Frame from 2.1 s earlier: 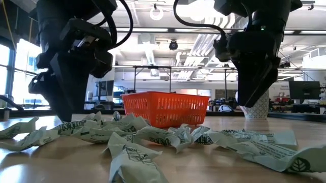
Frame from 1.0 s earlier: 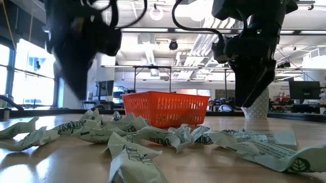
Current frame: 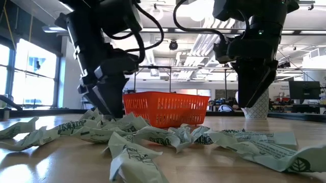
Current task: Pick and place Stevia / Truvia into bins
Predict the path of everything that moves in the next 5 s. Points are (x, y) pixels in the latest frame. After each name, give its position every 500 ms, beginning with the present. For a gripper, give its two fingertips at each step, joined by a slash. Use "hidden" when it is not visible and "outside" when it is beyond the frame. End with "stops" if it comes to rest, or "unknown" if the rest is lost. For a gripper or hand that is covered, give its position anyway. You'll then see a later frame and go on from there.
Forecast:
pale green sweetener packet: (109, 119) (88, 119) (76, 118) (76, 118) (76, 118) (76, 118) (76, 118) hidden hidden hidden hidden
robot's left gripper: (114, 121)/(122, 121) (95, 121)/(98, 123) (75, 102)/(83, 102) (70, 104)/(85, 103) (97, 102)/(88, 103) (84, 113)/(70, 114) (77, 124)/(72, 124) (128, 68)/(128, 68) (161, 86)/(162, 84) (112, 63)/(106, 58) (79, 56)/(69, 53)
robot's right gripper: (241, 107)/(247, 109) (241, 108)/(247, 108) (243, 108)/(247, 109) (240, 107)/(245, 107) (244, 108)/(245, 108) (242, 108)/(244, 108) (241, 107)/(243, 108) (247, 88)/(248, 89) (260, 86)/(259, 88) outside outside/(321, 149)

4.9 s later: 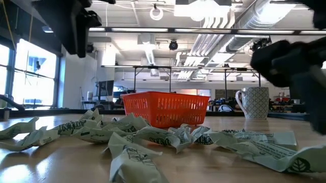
pale green sweetener packet: (18, 129) (18, 129) (18, 129) (18, 129) (18, 129) (15, 130) (29, 113) (57, 83) hidden hidden hidden
robot's left gripper: (84, 57)/(75, 54) (69, 56)/(60, 54) (66, 62)/(59, 62) (34, 103)/(27, 101) (12, 102)/outside (20, 120)/outside (19, 139)/(2, 143) (65, 83)/(64, 83) (157, 76)/(159, 73) (131, 62)/(134, 50) (76, 51)/(73, 47)
robot's right gripper: outside outside (240, 104)/(239, 104) (171, 66)/(171, 67) (176, 68)/(178, 77) (198, 74)/(193, 76) (203, 66)/(198, 67) (234, 50)/(231, 48) (259, 69)/(257, 69) (243, 70)/(238, 76) (225, 86)/(220, 97)

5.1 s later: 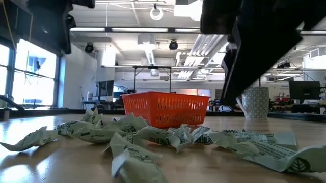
robot's left gripper: (70, 54)/(67, 51) (59, 65)/(54, 64) (49, 76)/(44, 76) (17, 95)/(12, 90) (34, 96)/(28, 84) outside outside outside (39, 119)/(39, 119) (147, 82)/(148, 82) (160, 87)/(166, 82)
robot's right gripper: (227, 101)/(222, 107) (214, 139)/(220, 134) (219, 135)/(220, 135) (171, 77)/(172, 77) (175, 80)/(182, 87) (225, 96)/(216, 92) (265, 91)/(255, 90) (268, 89)/(260, 89) (278, 89)/(271, 87) (272, 78)/(275, 82) (255, 71)/(264, 79)

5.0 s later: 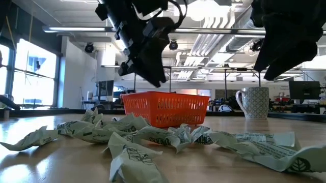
pale green sweetener packet: (74, 128) (74, 128) (74, 128) (74, 128) (74, 128) (74, 128) (74, 128) (74, 128) (60, 126) (44, 126) (29, 126)
pale green sweetener packet: (91, 117) (91, 117) (91, 117) (91, 117) (91, 117) (91, 117) (90, 118) (90, 119) (72, 124) (73, 113) (84, 92)
pale green sweetener packet: (97, 117) (97, 117) (97, 117) (97, 117) (97, 117) (97, 117) (96, 118) (94, 119) (70, 122) (71, 110) (80, 90)
robot's left gripper: (160, 87)/(166, 82) (163, 85)/(169, 82) (176, 104)/(183, 100) (181, 92)/(188, 86) (92, 82)/(96, 80) (77, 83)/(86, 79) (64, 86)/(85, 84) (73, 114)/(89, 116) (63, 124)/(74, 130) (56, 129)/(57, 130) (80, 92)/(80, 92)
robot's right gripper: (255, 71)/(264, 79) (248, 73)/(257, 80) (244, 74)/(253, 80) (246, 75)/(254, 80) (244, 80)/(250, 83) (234, 82)/(238, 85) (235, 82)/(238, 85) (228, 83)/(232, 86) (229, 82)/(233, 87) (227, 82)/(233, 87) (220, 84)/(229, 88)

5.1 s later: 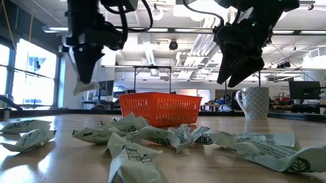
pale green sweetener packet: (86, 87) (89, 119) (89, 119) (89, 119) (89, 119) (89, 119) (89, 119) (89, 119) (89, 119) (89, 119) (76, 118)
pale green sweetener packet: (81, 85) (79, 116) (79, 116) (81, 116) (83, 116) (113, 91) (169, 73) hidden hidden hidden hidden
robot's left gripper: (88, 88)/(88, 88) (83, 88)/(87, 91) (73, 111)/(77, 113) (81, 116)/(84, 118) (78, 121)/(78, 121) (110, 93)/(110, 93) (165, 79)/(166, 79) (115, 81)/(125, 77) (90, 98)/(99, 99) (84, 123)/(92, 125) (74, 124)/(74, 124)
robot's right gripper: (219, 84)/(229, 88) (218, 83)/(229, 88) (219, 83)/(229, 88) (219, 83)/(230, 89) (218, 83)/(230, 89) (218, 83)/(229, 88) (224, 82)/(233, 88) (235, 84)/(241, 88) (222, 83)/(228, 87) (223, 83)/(229, 88) (235, 87)/(241, 90)

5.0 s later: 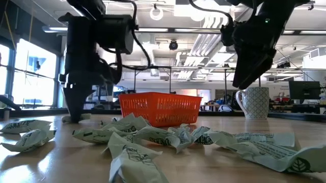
pale green sweetener packet: (26, 127) (26, 127) (26, 127) (26, 127) (26, 127) (67, 106) (123, 77) hidden hidden hidden hidden
pale green sweetener packet: (76, 118) (160, 58) hidden hidden hidden hidden hidden hidden hidden hidden hidden
pale green sweetener packet: (30, 140) (30, 140) (30, 140) (30, 140) (30, 140) (30, 140) (30, 140) (30, 140) (30, 140) (29, 136) (27, 131)
robot's left gripper: (74, 124)/(74, 124) (162, 66)/(163, 65) (125, 73)/(132, 67) (64, 72)/(41, 64) (35, 118)/(2, 117) (57, 128)/(57, 129) (160, 61)/(160, 61) (135, 72)/(140, 56) (41, 88)/(60, 69) (1, 147)/(52, 136) (34, 138)/(49, 143)
robot's right gripper: (235, 87)/(241, 90) (247, 85)/(253, 88) (256, 84)/(261, 88) (251, 84)/(254, 86) (251, 85)/(253, 87) (252, 86)/(256, 87) (252, 85)/(258, 87) (253, 84)/(257, 86) (238, 81)/(243, 82) (236, 83)/(239, 82) (236, 83)/(239, 82)

